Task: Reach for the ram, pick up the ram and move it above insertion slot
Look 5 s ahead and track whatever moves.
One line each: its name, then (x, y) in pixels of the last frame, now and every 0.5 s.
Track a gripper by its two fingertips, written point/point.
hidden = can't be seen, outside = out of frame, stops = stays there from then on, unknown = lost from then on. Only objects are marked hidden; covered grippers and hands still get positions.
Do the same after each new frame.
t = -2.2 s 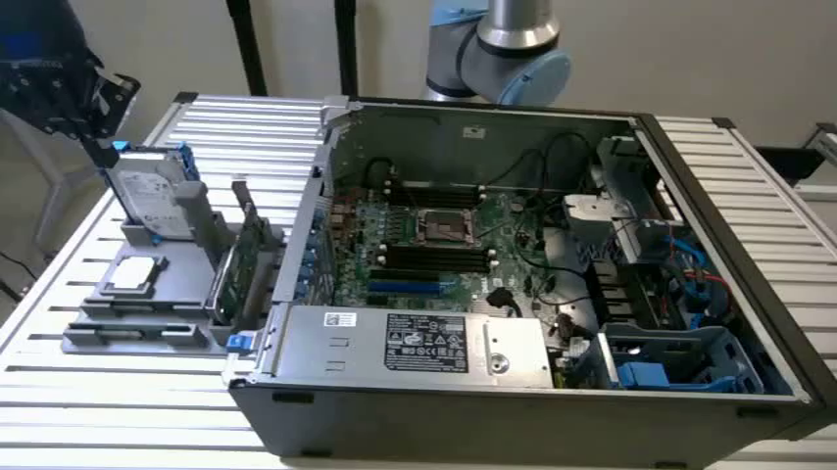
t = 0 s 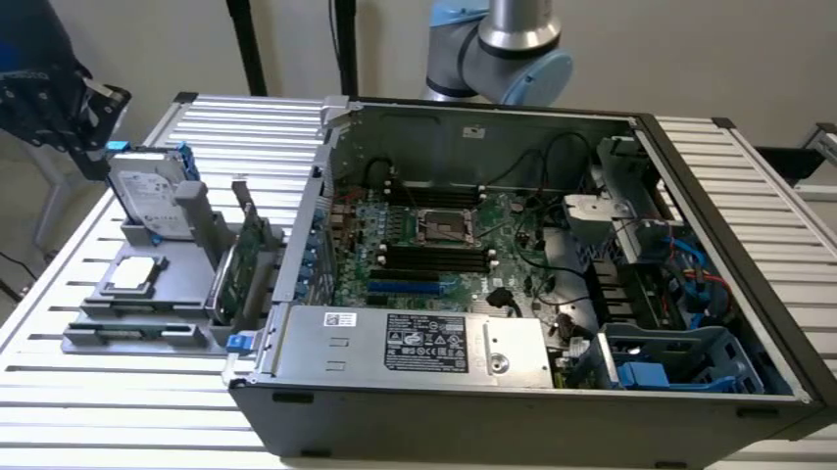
gripper: (103, 171)/(103, 171) (99, 178)/(98, 178) (97, 184)/(96, 184) (95, 190)/(94, 190) (90, 197)/(90, 197) (87, 203)/(87, 203) stops

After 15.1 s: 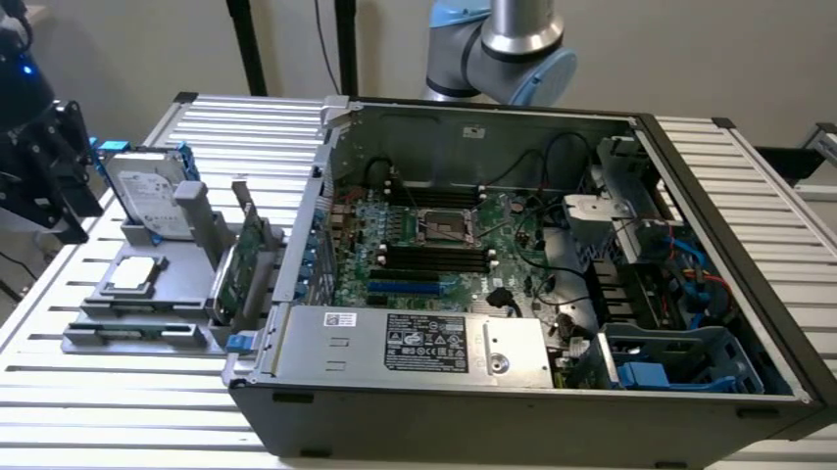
gripper: (94, 214)/(81, 240) (96, 225)/(83, 252) (98, 236)/(86, 262) (101, 245)/(90, 272) (105, 254)/(94, 281) (111, 262)/(100, 289) (118, 270)/(108, 297) (121, 278)/(111, 305) (124, 285)/(115, 313) (127, 291)/(118, 319) (131, 297)/(121, 325)

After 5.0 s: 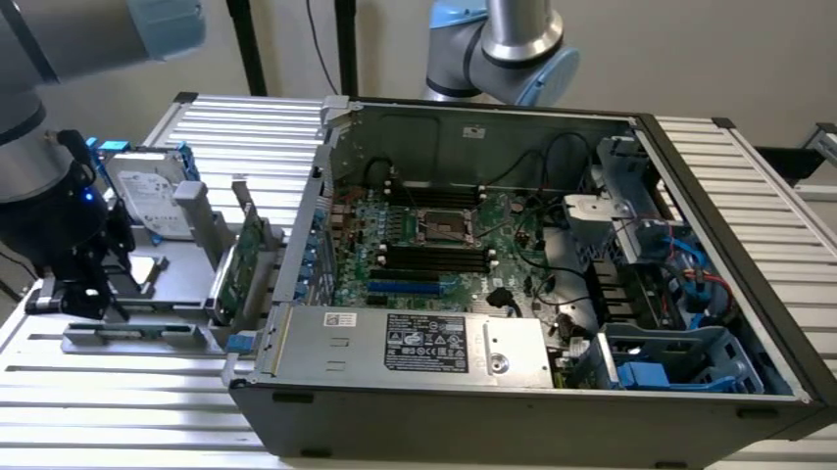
gripper: (131, 297)/(121, 325) (134, 302)/(124, 329) (138, 307)/(127, 334) (141, 311)/(130, 339) (144, 316)/(133, 343) (146, 320)/(136, 347) (147, 322)/(136, 349) (145, 329)/(139, 343) (144, 331)/(141, 341) stops

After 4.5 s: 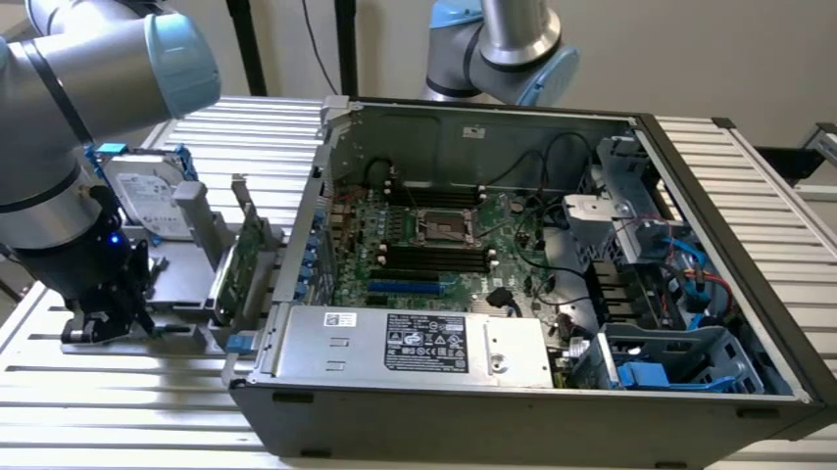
green RAM stick: (133, 333) (131, 330) (129, 327) (127, 325) (125, 322) (118, 313) (113, 301) (110, 287) (120, 273) (128, 258) (135, 242)
gripper: (143, 335)/(142, 337) (143, 335)/(142, 337) (143, 335)/(142, 337) (142, 333)/(141, 335) (137, 326)/(136, 328) (129, 315)/(128, 317) (123, 302)/(123, 304) (124, 289)/(123, 291) (136, 275)/(136, 277) (151, 259)/(150, 261) (163, 243)/(163, 245)

